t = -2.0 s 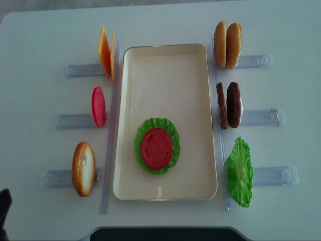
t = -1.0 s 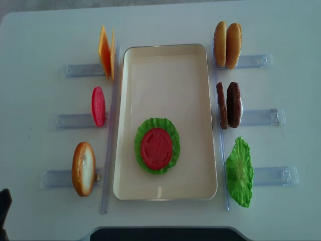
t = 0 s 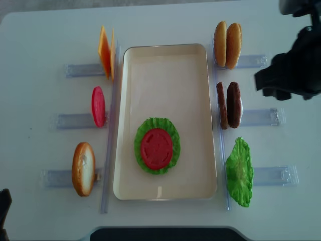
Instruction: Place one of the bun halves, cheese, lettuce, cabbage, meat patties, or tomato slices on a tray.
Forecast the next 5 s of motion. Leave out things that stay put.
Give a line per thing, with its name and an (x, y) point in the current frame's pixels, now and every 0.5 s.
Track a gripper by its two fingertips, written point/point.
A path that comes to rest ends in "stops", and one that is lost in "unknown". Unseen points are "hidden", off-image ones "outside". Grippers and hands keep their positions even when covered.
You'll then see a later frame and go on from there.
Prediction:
brown meat patty: (222, 105) (222, 105) (222, 105) (222, 105) (222, 105) (222, 105) (222, 105) (222, 105) (224, 100) (223, 102) (208, 137)
right gripper: (266, 95)/(281, 99) (209, 79)/(233, 74) (211, 84)/(235, 80) (214, 90)/(238, 87) (211, 99)/(234, 96) (208, 107)/(231, 104) (207, 110)/(230, 107) (212, 109)/(227, 107) (218, 101)/(228, 100) (220, 100)/(226, 100) (204, 135)/(210, 136)

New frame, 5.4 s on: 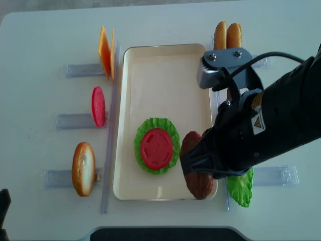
brown meat patty: (196, 165) (153, 167) (140, 152) (146, 142) (149, 146) (151, 148) (151, 148) stops
right gripper: (192, 164)/(198, 165) (154, 165)/(160, 166) (144, 148)/(148, 150) (150, 138)/(153, 141) (152, 144)/(155, 146) (154, 145)/(157, 148) (154, 145)/(158, 148) (155, 138)/(166, 143) (201, 113)/(217, 118) (278, 105)/(293, 108) outside

